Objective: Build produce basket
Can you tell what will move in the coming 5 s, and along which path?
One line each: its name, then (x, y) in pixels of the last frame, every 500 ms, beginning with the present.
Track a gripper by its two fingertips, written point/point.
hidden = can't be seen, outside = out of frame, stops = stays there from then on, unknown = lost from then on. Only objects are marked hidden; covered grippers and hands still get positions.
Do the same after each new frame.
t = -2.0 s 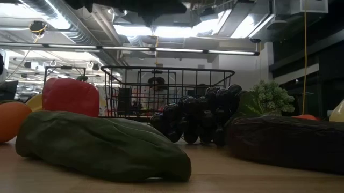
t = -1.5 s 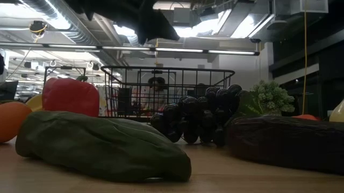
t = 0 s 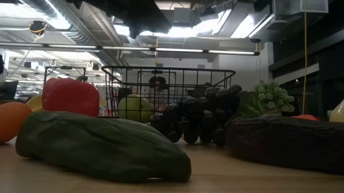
red bell pepper: (71, 103) (71, 103) (71, 103) (71, 103) (71, 103) (71, 103) (71, 104) (86, 85) (124, 39) (158, 11) (176, 43)
robot's left gripper: (169, 30)/(171, 27) (166, 24)/(167, 20) (84, 31)/(78, 23) (80, 51)/(72, 45) (84, 77)/(76, 75) (93, 77)/(88, 73) (89, 86)/(83, 83) (86, 87)/(84, 86) (110, 31)/(110, 31) outside (181, 23)/(181, 23)
robot's right gripper: outside (311, 15)/(294, 28) (308, 30)/(293, 42) (308, 33)/(293, 45) stops

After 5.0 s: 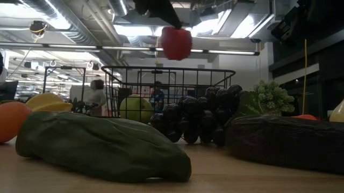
red bell pepper: (176, 43) (174, 103) (172, 109) (170, 113) stops
robot's left gripper: (181, 23)/(181, 23) (185, 25)/(186, 26) (139, 39)/(137, 43) (87, 36)/(85, 40) (83, 33)/(86, 35) (63, 50)/(67, 51) (40, 50)/(42, 51) (50, 43)/(53, 43) (53, 79)/(58, 78) (60, 90)/(65, 89) (49, 98)/(53, 98)

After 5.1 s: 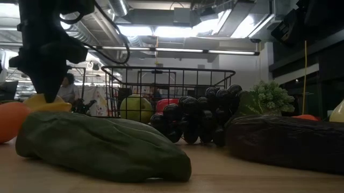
yellow starfruit: (46, 108) (51, 108) (52, 108) (75, 82) (97, 56) (120, 29) (138, 33) (160, 58) (181, 72) hidden hidden
robot's left gripper: (47, 100)/(52, 100) (52, 101)/(56, 102) (50, 102)/(51, 102) (53, 86)/(53, 87) (92, 43)/(92, 44) (119, 19)/(119, 19) (136, 12)/(137, 12) (155, 52)/(156, 52) (179, 40)/(183, 40) (171, 37)/(174, 39) (159, 10)/(163, 9)

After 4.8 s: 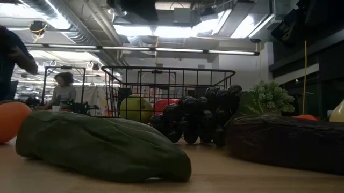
orange with leafy stem: (8, 122) (8, 122) (8, 122) (8, 122) (8, 122) (8, 122) (52, 122) (81, 121) stops
robot's left gripper: (153, 15)/(158, 16) (165, 1)/outside (117, 29)/(109, 26) outside outside outside (58, 108)/(46, 111) (71, 75)/(68, 72) (44, 71)/(33, 68) (64, 30)/(52, 26) outside

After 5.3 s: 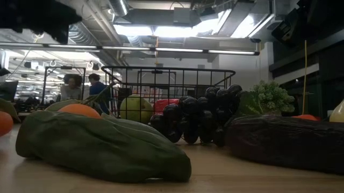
bunch of dark grapes: (199, 116) (199, 116) (199, 116) (199, 116) (199, 116) (199, 116) (199, 116) (201, 116) (206, 116) (209, 117) (200, 116)
robot's left gripper: (80, 15)/(76, 10) (85, 33)/(80, 28) (84, 49)/(79, 47) stops
robot's right gripper: (308, 36)/(293, 47) (308, 36)/(293, 47) (307, 35)/(292, 46) (302, 34)/(287, 44) (297, 82)/(286, 88) (267, 102)/(259, 105) (261, 68)/(247, 75) (243, 91)/(228, 97) (241, 114)/(227, 119) (233, 122)/(222, 127) (224, 120)/(219, 123)

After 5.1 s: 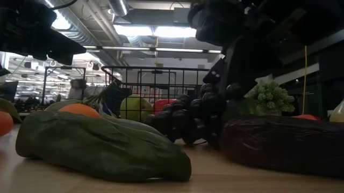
bunch of dark grapes: (198, 116) (183, 70) (169, 24) (166, 9) hidden hidden hidden hidden hidden hidden hidden
robot's right gripper: (220, 119)/(219, 120) (205, 89)/(205, 89) (178, 14)/(178, 14) outside (175, 1)/(175, 4) outside outside outside outside outside outside

